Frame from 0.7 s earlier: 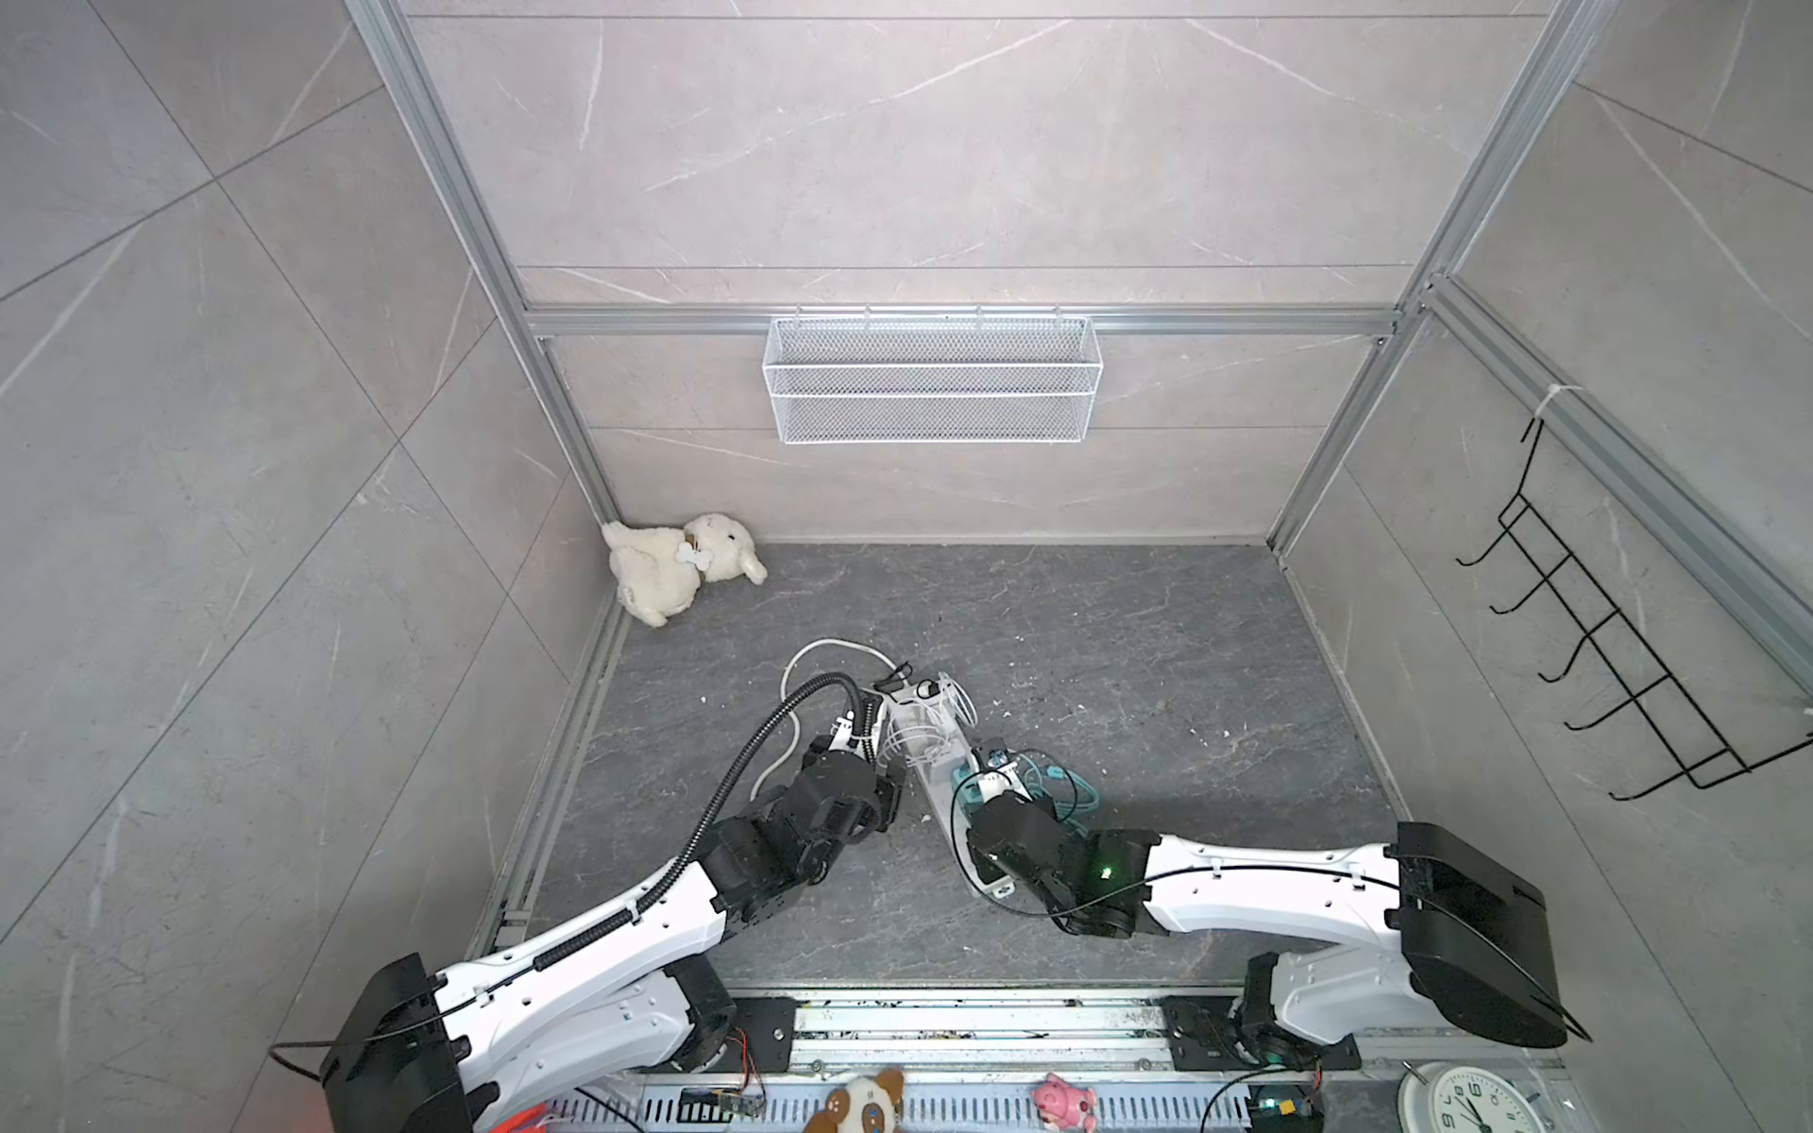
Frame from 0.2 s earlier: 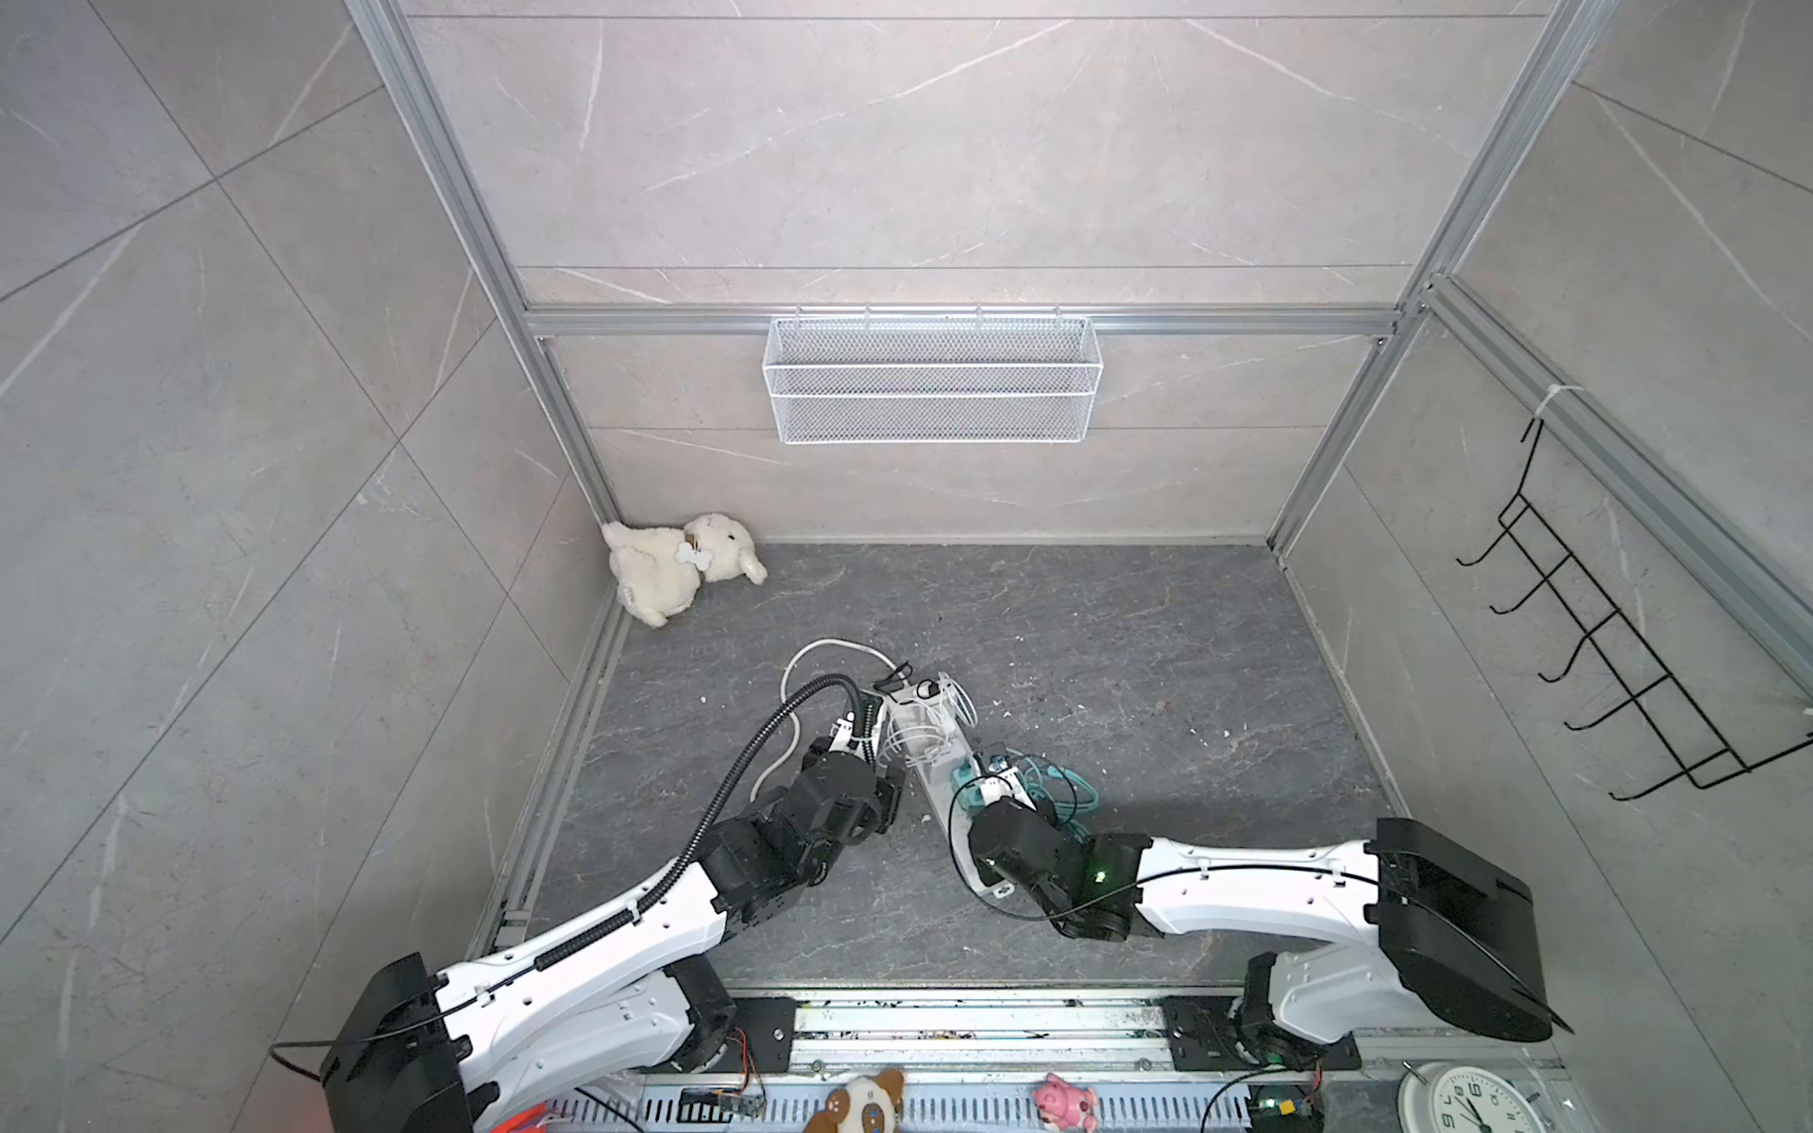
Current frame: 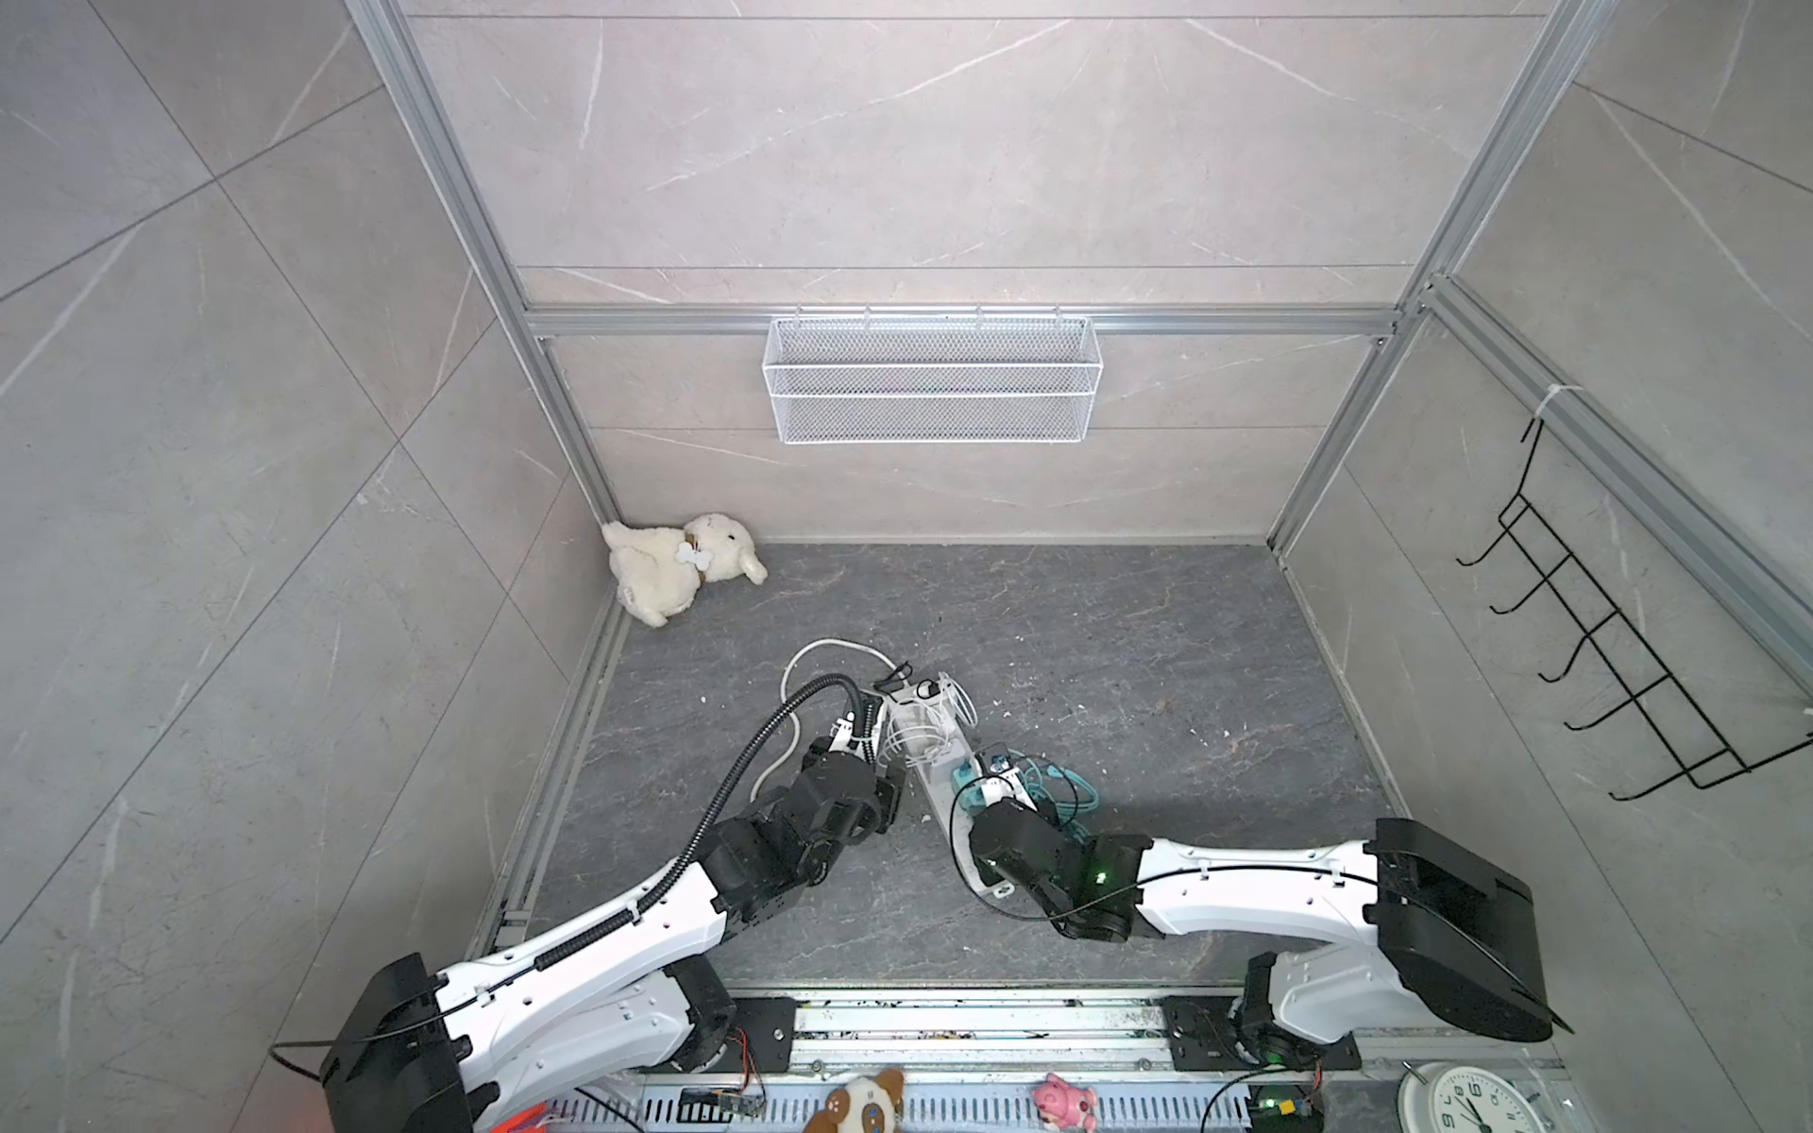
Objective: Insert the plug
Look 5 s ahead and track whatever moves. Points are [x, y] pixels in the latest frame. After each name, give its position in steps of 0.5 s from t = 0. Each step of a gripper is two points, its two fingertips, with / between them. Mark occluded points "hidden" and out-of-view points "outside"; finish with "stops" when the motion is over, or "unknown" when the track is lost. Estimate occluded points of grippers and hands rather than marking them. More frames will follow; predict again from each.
white power strip: [949, 785] [949, 785] [949, 785] [946, 773] [943, 753] [941, 711] stops
left gripper: [858, 702]/[887, 708] [858, 702]/[887, 708] [858, 702]/[887, 708] [857, 701]/[884, 707] [854, 698]/[880, 704] [850, 695]/[876, 700] [850, 696]/[875, 702] [850, 697]/[875, 702] [841, 692]/[866, 698] [808, 652]/[835, 656] [769, 612]/[799, 615]
right gripper: [974, 770]/[1006, 756] [974, 770]/[1004, 758] [973, 772]/[1003, 761] [963, 761]/[993, 751] [953, 739]/[982, 731] [947, 681]/[976, 675] [944, 664]/[972, 658] [941, 670]/[969, 664] [950, 674]/[978, 666] [1025, 616]/[1056, 611] [1092, 557]/[1125, 554]

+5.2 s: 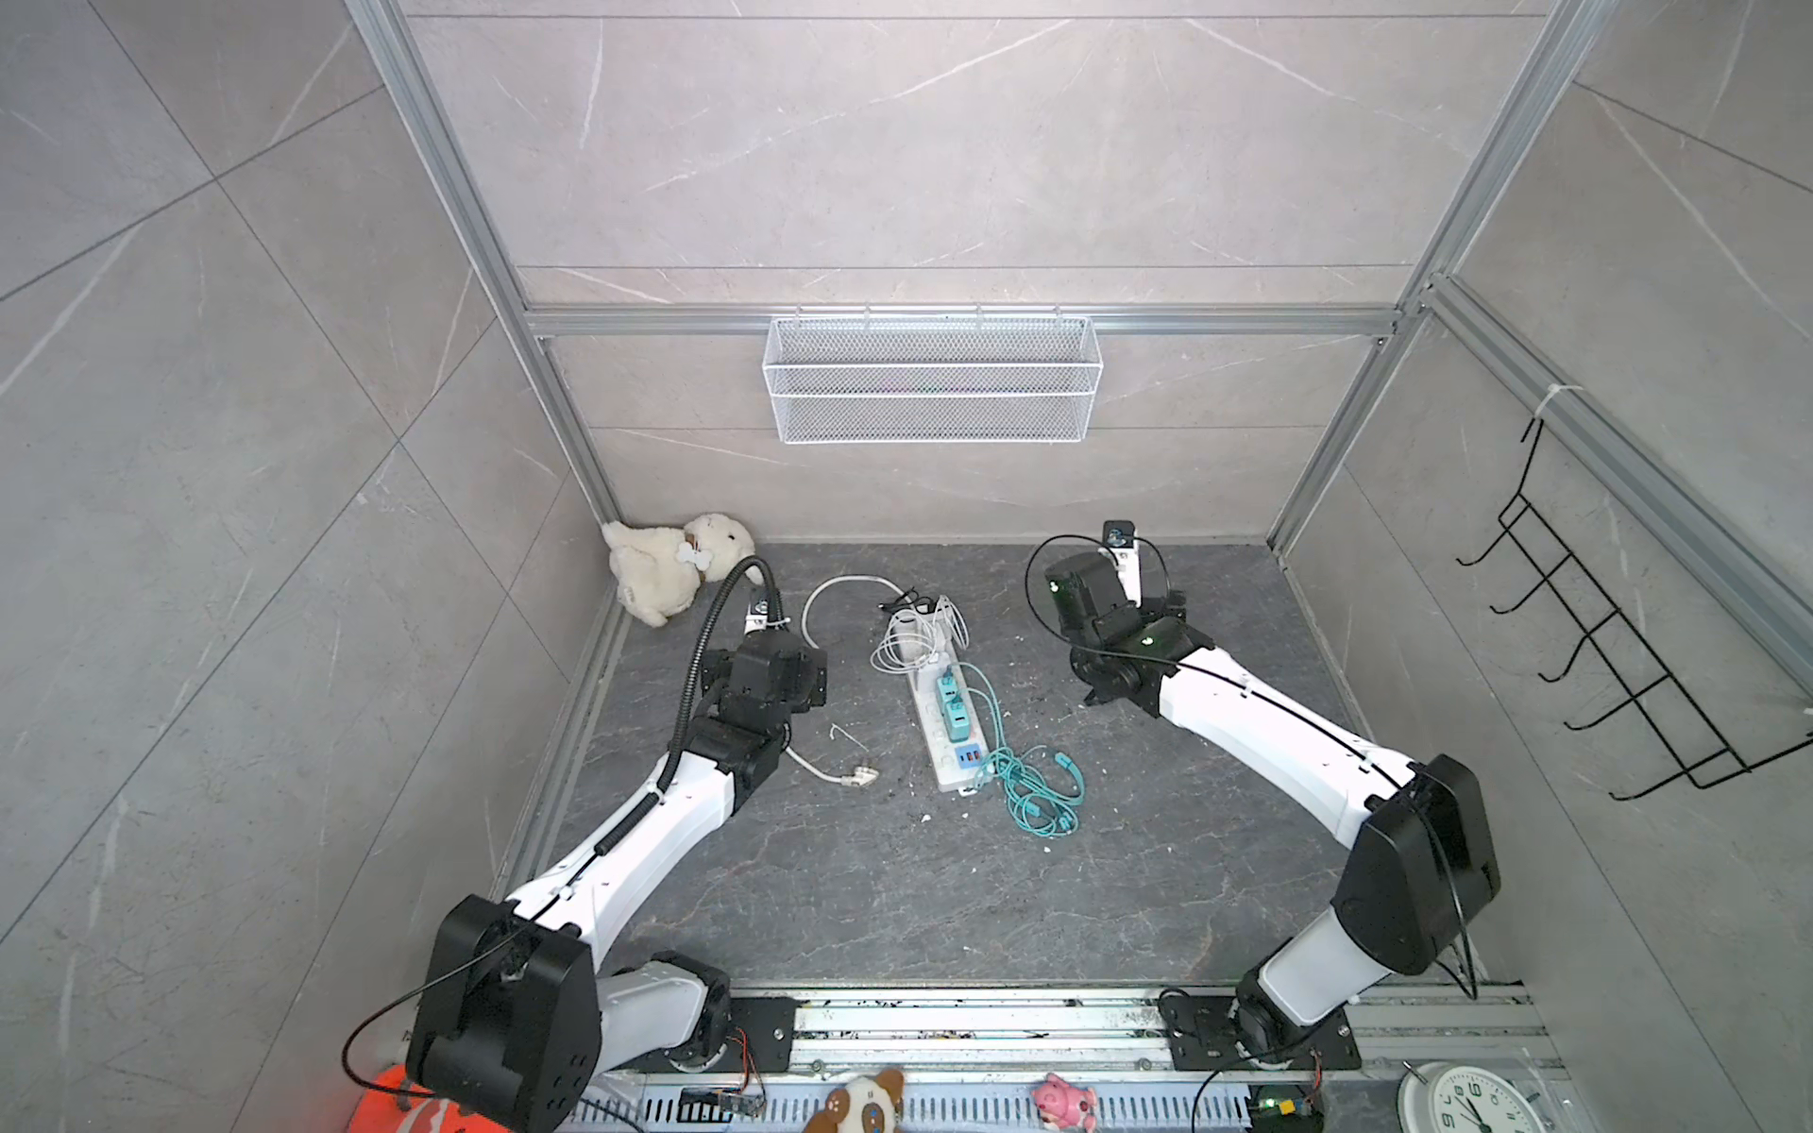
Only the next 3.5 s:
left gripper: [753, 600]/[785, 603] [700, 606]/[728, 606] [694, 640]/[722, 640] [688, 680]/[717, 680] stops
right gripper: [1105, 541]/[1136, 538] [1198, 561]/[1232, 561] [1229, 632]/[1263, 637] [1232, 634]/[1269, 637] [1213, 663]/[1250, 663] [1188, 683]/[1223, 683] stops

